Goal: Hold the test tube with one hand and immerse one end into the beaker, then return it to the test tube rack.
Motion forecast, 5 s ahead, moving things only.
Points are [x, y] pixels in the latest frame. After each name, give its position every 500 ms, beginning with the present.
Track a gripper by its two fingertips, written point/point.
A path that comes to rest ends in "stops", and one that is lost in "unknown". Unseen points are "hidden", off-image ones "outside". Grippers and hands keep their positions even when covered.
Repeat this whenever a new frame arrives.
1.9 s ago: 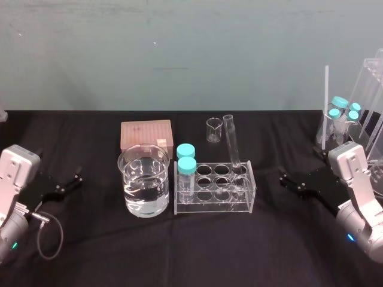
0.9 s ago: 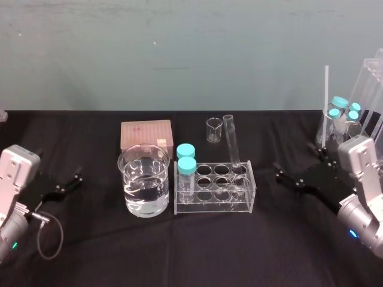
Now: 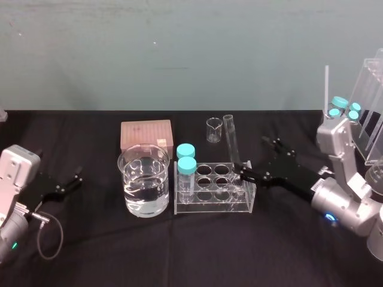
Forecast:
glass test tube: [233, 152] [233, 152] [233, 152] [233, 152] [233, 152] [233, 152] [234, 152] [236, 151] [238, 148] [242, 140] [246, 132]
robot's right gripper: [233, 160]/[258, 139] [219, 145]/[243, 125] [210, 141]/[235, 122] [211, 141]/[236, 123] [213, 143]/[238, 125] [213, 142]/[237, 125] [219, 137]/[231, 129] [223, 136]/[229, 131] [224, 133]/[231, 128] [227, 128]/[233, 124] [233, 117]/[240, 112]

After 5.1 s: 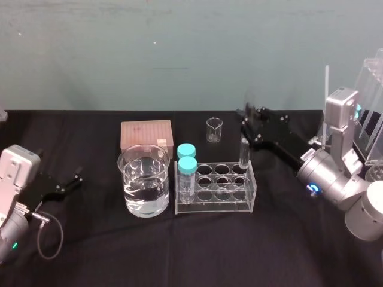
glass test tube: [247, 130] [267, 118] [283, 109] [284, 111] [283, 112] [283, 112] [281, 113] [254, 95] [206, 88] [164, 102] [145, 120]
robot's right gripper: [236, 110]/[242, 106] [255, 87]/[263, 83] [275, 87]/[284, 84] [275, 90]/[283, 86] [274, 91]/[282, 87] [274, 91]/[282, 87] [272, 91]/[281, 88] [254, 73]/[263, 69] [193, 63]/[199, 57] [139, 78]/[145, 71] [130, 106]/[135, 99]

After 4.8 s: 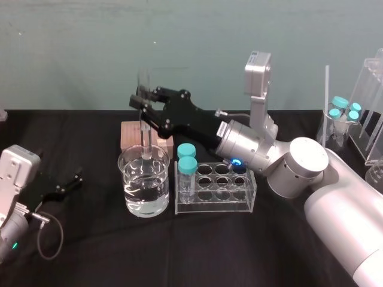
glass test tube: [145, 115] [144, 127] [143, 138] [144, 145] stops
robot's right gripper: [130, 97]/[135, 90] [129, 115]/[134, 109] [127, 126]/[132, 120] [129, 130]/[134, 124] stops

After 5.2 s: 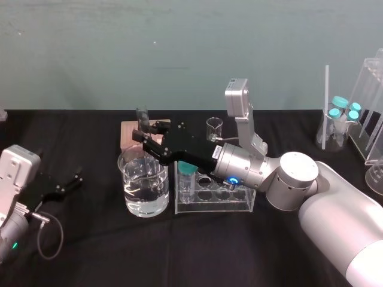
glass test tube: [147, 146] [145, 146] [144, 146] [144, 146] [144, 146] [144, 146] [144, 146] [143, 130] [149, 93] [202, 93] [236, 100]
robot's right gripper: [132, 132]/[136, 126] [131, 132]/[136, 126] [130, 132]/[134, 126] [129, 131]/[133, 125] [129, 132]/[133, 126] [129, 133]/[133, 127] [129, 133]/[133, 127] [127, 110]/[132, 104] [132, 75]/[138, 67] [192, 57]/[199, 50] [236, 87]/[244, 82]

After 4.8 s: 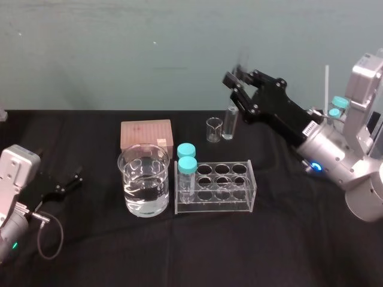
glass test tube: [235, 95] [238, 108] [241, 121] [244, 134] [243, 135] [242, 137] [242, 141] [242, 144] [241, 146] [240, 148] [239, 149]
robot's right gripper: [225, 74]/[232, 68] [244, 100]/[251, 95] [238, 109]/[244, 105] [234, 115]/[240, 110] [231, 116]/[238, 112] [233, 117]/[240, 113] [232, 122]/[238, 118] [233, 125]/[239, 121] [229, 126]/[235, 122] [227, 128]/[233, 124] [229, 131]/[235, 128]

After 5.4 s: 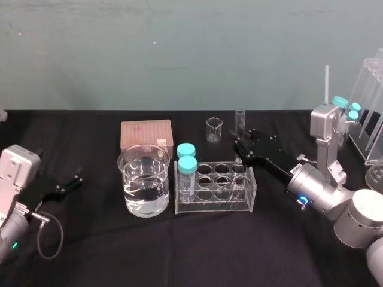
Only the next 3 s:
robot's right gripper: [229, 131]/[235, 127] [225, 132]/[237, 125] [220, 132]/[243, 119] [254, 120]/[283, 106] [302, 142]/[336, 135] [285, 147]/[316, 139] [283, 148]/[315, 139]

